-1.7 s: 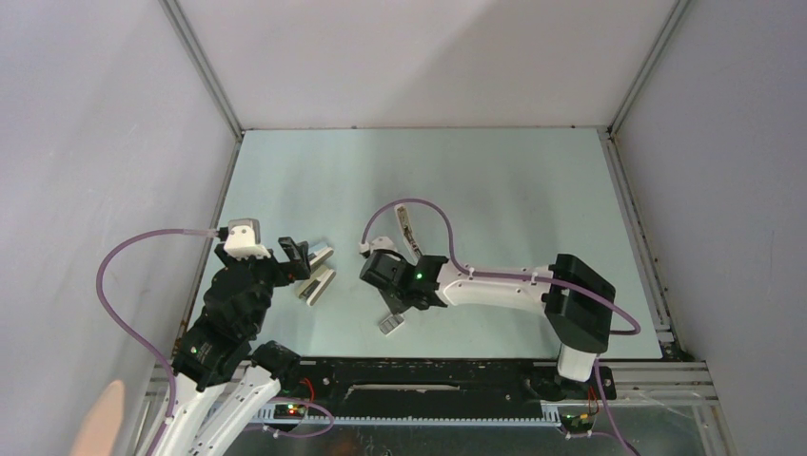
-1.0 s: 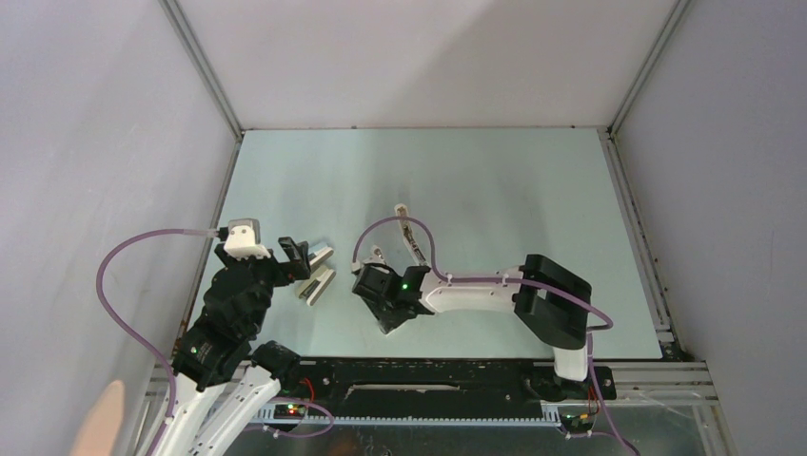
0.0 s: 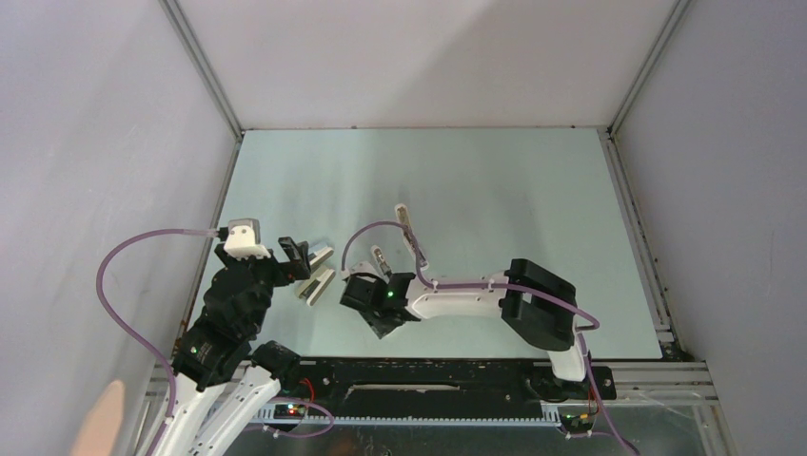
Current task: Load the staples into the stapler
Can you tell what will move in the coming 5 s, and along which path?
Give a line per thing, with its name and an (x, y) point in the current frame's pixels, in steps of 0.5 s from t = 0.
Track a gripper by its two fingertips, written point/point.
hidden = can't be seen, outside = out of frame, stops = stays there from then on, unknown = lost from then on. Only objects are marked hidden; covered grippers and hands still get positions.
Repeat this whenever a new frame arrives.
robot's right gripper: (382, 327)/(393, 318) (383, 323)/(392, 313) (394, 315)/(398, 311) (389, 317)/(392, 314) (388, 319)/(390, 318) (393, 314)/(393, 314) (393, 314)/(395, 312) (393, 317)/(394, 315) (392, 315)/(392, 315) (384, 312)/(384, 312) (409, 300)/(409, 300)

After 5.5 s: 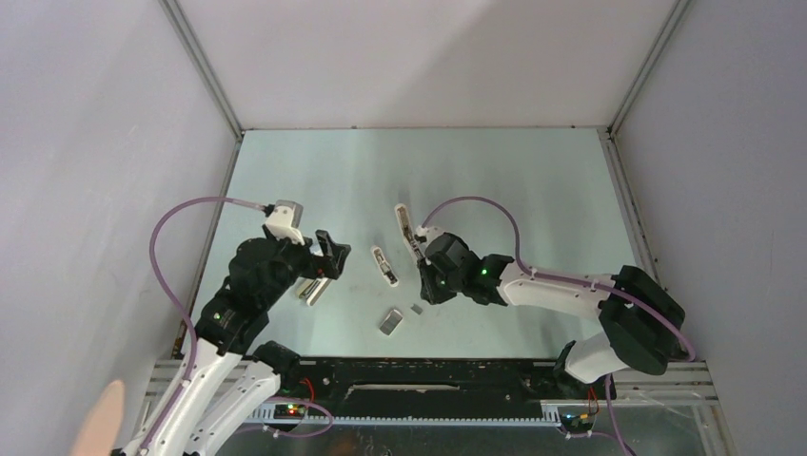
gray staple strip: (416, 309) hidden hidden hidden (446, 265) (444, 268) (441, 274) (438, 281) (438, 281) (438, 282) hidden
robot's left gripper: (314, 240)/(348, 246) (309, 242)/(345, 245) (311, 244)/(346, 247) (334, 245)/(367, 251) (386, 247)/(413, 270) (415, 255)/(436, 292) (432, 266)/(445, 297) (438, 275)/(444, 293) (439, 277)/(444, 288) (437, 271)/(441, 280) (424, 266)/(429, 274)
robot's right gripper: (422, 295)/(425, 294) (408, 309)/(420, 299) (415, 311)/(422, 305) (424, 302)/(426, 300) (443, 268)/(445, 268) (445, 267)/(446, 267) (441, 277)/(441, 276) (438, 282)/(439, 281) (438, 283)/(439, 282) (444, 280)/(450, 273) (475, 274)/(495, 271)

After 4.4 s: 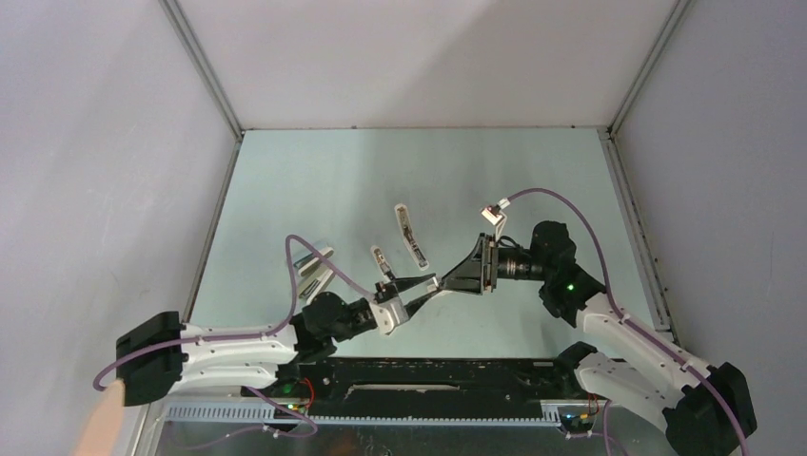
gray staple strip: (438, 282) hidden hidden hidden hidden (420, 291) (420, 291) (420, 291) (420, 291) hidden hidden
robot's left gripper: (437, 277)/(441, 287) (431, 263)/(436, 271) (420, 277)/(424, 284) (421, 286)/(427, 295) (415, 271)/(437, 295) (355, 231)/(391, 240) (294, 231)/(336, 236) (277, 236)/(318, 237) stops
robot's right gripper: (439, 283)/(442, 279) (467, 273)/(483, 269) (489, 279)/(514, 276) (486, 280)/(517, 278) (480, 280)/(510, 276) (438, 281)/(468, 269) (413, 278)/(430, 269) (418, 291)/(427, 286) (417, 289)/(420, 287) (404, 279)/(406, 277) (383, 257)/(385, 255)

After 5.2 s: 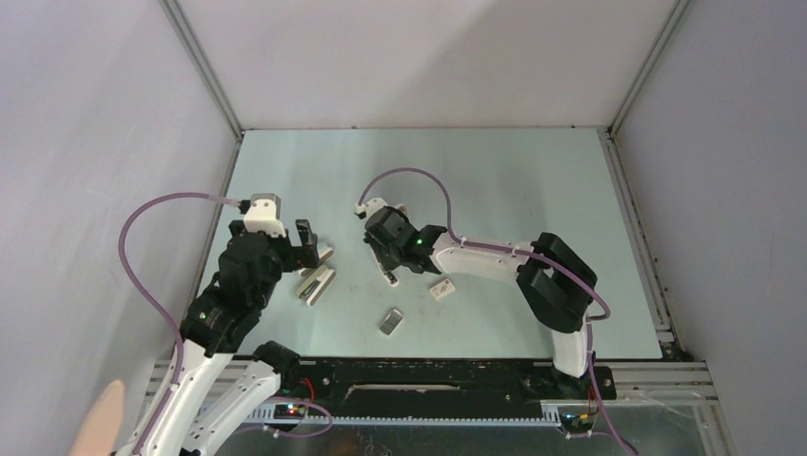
robot's left gripper: (273, 236)/(314, 235) (273, 236)/(314, 235) (273, 236)/(314, 235) (273, 236)/(314, 235) (273, 236)/(314, 235) (273, 236)/(314, 235) (282, 236)/(322, 236) (316, 247)/(351, 239) (347, 246)/(370, 236) (374, 245)/(382, 241) (383, 262)/(390, 258)
robot's right gripper: (382, 257)/(385, 256) (385, 268)/(387, 266) (385, 270)/(388, 268) (384, 275)/(392, 269) (384, 263)/(394, 256) (387, 266)/(396, 260) (387, 269)/(400, 260) (388, 284)/(401, 274) stops

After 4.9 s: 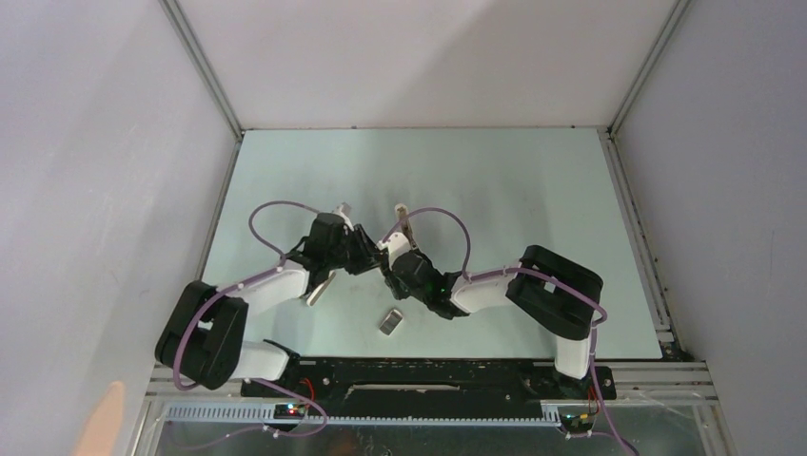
small white stapler: hidden hidden (393, 275) (393, 275) (393, 275) (394, 276) (413, 270) (450, 257) (487, 243) (507, 236) (507, 236)
robot's left gripper: (383, 262)/(390, 258) (388, 271)/(395, 267) (362, 262)/(380, 254) (289, 239)/(323, 229) (258, 243)/(298, 236) stops
robot's right gripper: (389, 279)/(395, 274) (391, 290)/(408, 277) (399, 285)/(421, 271) (392, 265)/(410, 255) (387, 266)/(400, 259) (395, 275)/(401, 271) (396, 281)/(402, 276) (400, 276)/(406, 272) (472, 233)/(479, 231) (505, 237)/(512, 237) (498, 237)/(520, 235)

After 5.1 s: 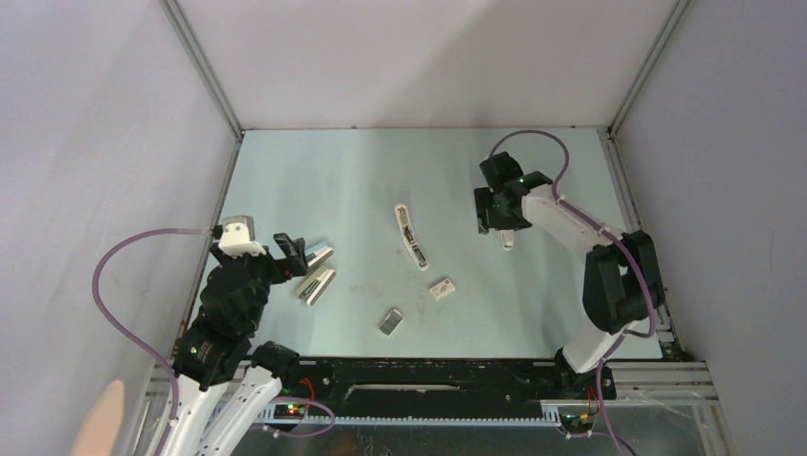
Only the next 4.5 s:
long white stapler: (411, 237) (410, 237) (407, 239) (399, 246) (390, 256) hidden (390, 256) stops
robot's right gripper: (486, 231)/(513, 228) (419, 246)/(444, 235) (407, 257)/(419, 251) (396, 270)/(403, 266) (387, 279)/(402, 269) (388, 297)/(393, 292) (390, 311)/(395, 307) (392, 315)/(396, 311) (392, 315)/(395, 312) (385, 313)/(386, 312)

